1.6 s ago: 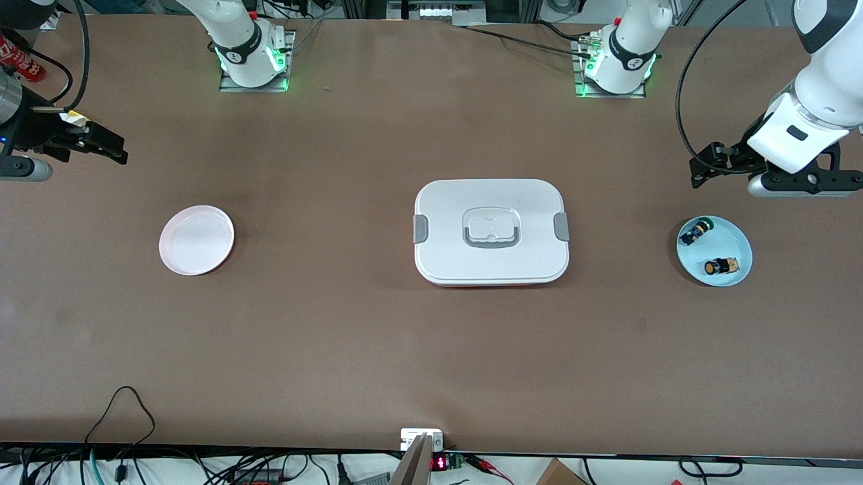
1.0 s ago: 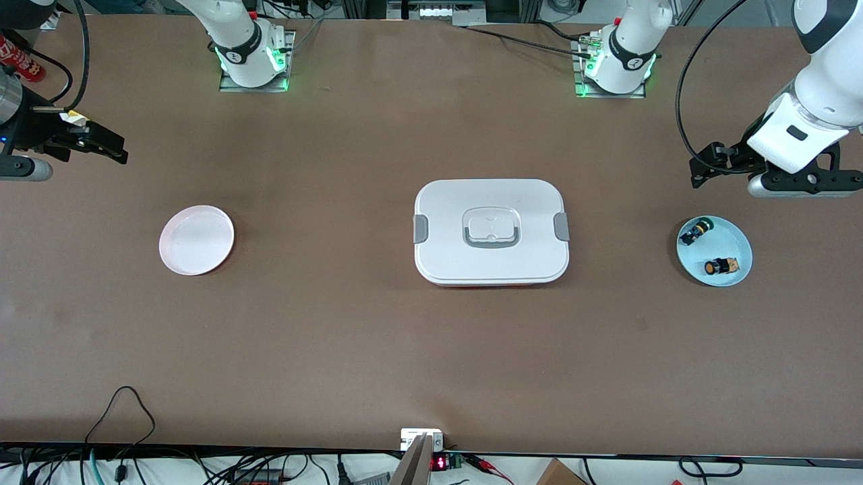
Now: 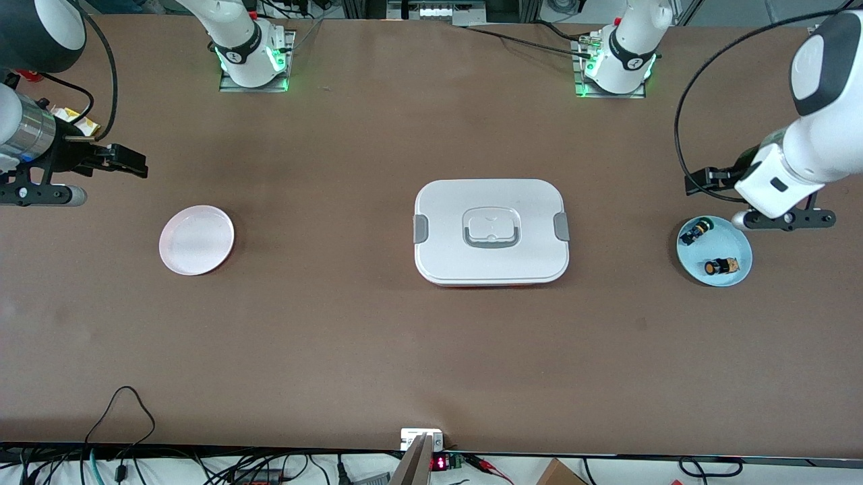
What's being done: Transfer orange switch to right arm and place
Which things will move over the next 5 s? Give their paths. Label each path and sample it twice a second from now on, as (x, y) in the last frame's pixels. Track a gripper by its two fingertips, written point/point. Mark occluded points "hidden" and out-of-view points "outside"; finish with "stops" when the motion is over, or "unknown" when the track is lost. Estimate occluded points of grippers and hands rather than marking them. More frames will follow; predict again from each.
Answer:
orange and black switch: (721, 265) (721, 265) (721, 265) (721, 265) (721, 265) (721, 265) (709, 255) (691, 241) (673, 226) (625, 217) (551, 196)
robot's left gripper: (689, 190)/(738, 189) (738, 230)/(783, 227) (736, 261)/(776, 260) (720, 273)/(756, 272) (710, 268)/(744, 266) (709, 269)/(735, 265) (706, 264)/(730, 260) (719, 239)/(746, 239) (669, 221)/(687, 231) (622, 204)/(629, 226) (550, 176)/(546, 211)
robot's right gripper: (94, 174)/(143, 176) (98, 175)/(147, 176) (98, 175)/(147, 176) (104, 175)/(154, 175) (106, 176)/(156, 175) (107, 176)/(157, 176) (122, 177)/(171, 175) (120, 180)/(169, 179) (110, 184)/(158, 185) (136, 181)/(180, 180) (185, 166)/(217, 161)

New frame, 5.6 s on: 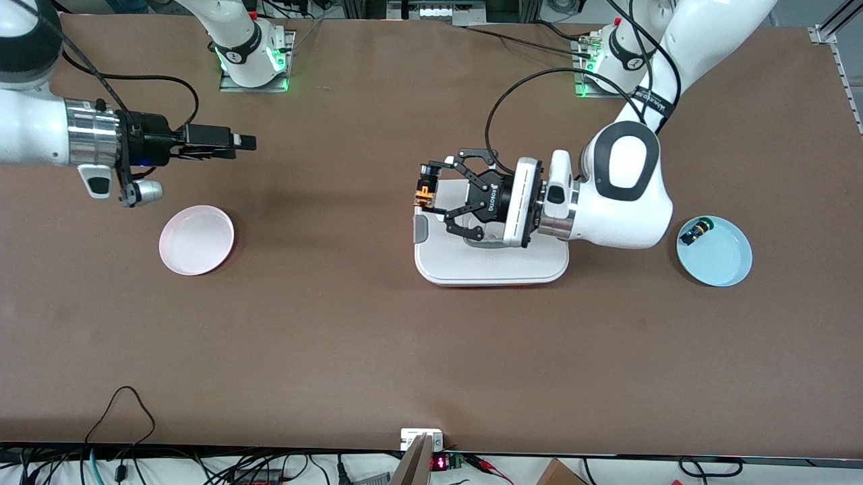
orange and black switch: (426, 187) (416, 187) (406, 186) stops
robot's left gripper: (430, 167)/(424, 206) (409, 168)/(404, 208) (408, 168)/(403, 208) (408, 169)/(403, 208) (408, 169)/(403, 208) (408, 169)/(403, 208) (408, 169)/(403, 208) (408, 169)/(403, 208) (408, 169)/(404, 208) (408, 169)/(404, 208) (414, 163)/(408, 216)
robot's right gripper: (233, 155)/(252, 147) (269, 151)/(272, 153) (302, 156)/(299, 161) (337, 168)/(330, 180) (375, 169)/(369, 182) (389, 175)/(383, 189) (406, 178)/(400, 192) (416, 178)/(412, 192) stops

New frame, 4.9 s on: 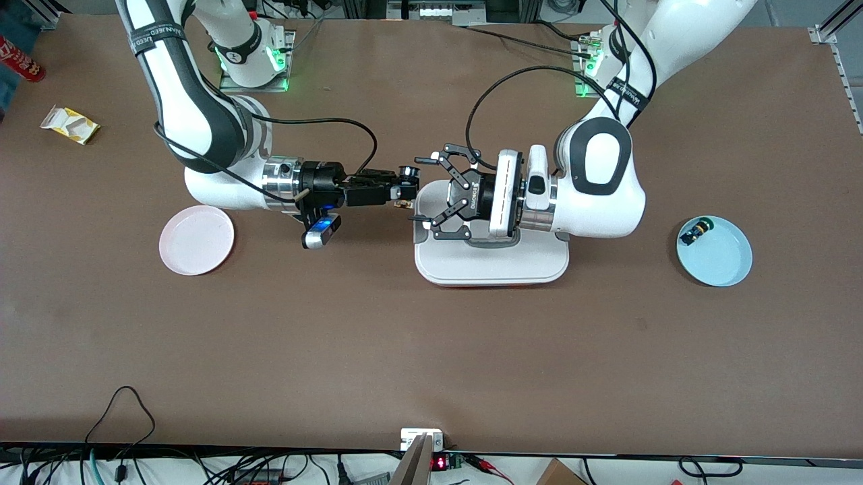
orange and black switch: (406, 186) (380, 187) (354, 187) (311, 176) (277, 170) (241, 177) hidden hidden (183, 226) (188, 228) (194, 229)
robot's left gripper: (414, 164)/(408, 216) (430, 154)/(421, 207) (478, 137)/(474, 189) (522, 120)/(538, 166) (590, 143)/(630, 172) (664, 161)/(719, 172) (690, 165)/(747, 170) (680, 165)/(735, 169) (677, 166)/(732, 169) (670, 164)/(725, 168) (670, 164)/(725, 168)
robot's right gripper: (418, 185)/(415, 192) (408, 186)/(405, 193) (366, 185)/(364, 191) (315, 174)/(318, 176) (275, 169)/(285, 164) (241, 180)/(253, 171) (191, 207)/(204, 194) (172, 230)/(181, 213) (177, 239)/(183, 223) (184, 243)/(189, 228) (191, 241)/(196, 225)

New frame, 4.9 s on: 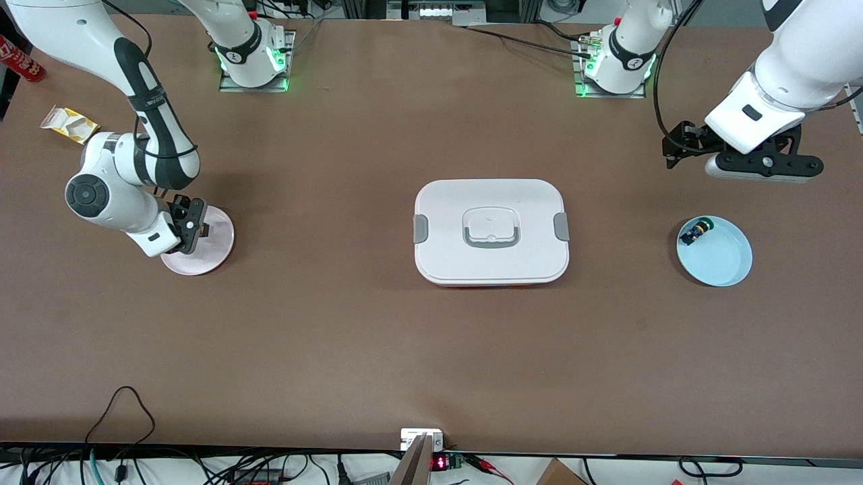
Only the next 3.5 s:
robot's right gripper: (191, 241)/(196, 225) (192, 247)/(196, 232) (192, 251)/(196, 236) (185, 262)/(197, 229) (164, 258)/(184, 224) (165, 230)/(199, 210) (150, 197)/(191, 190) (76, 195)/(129, 190)

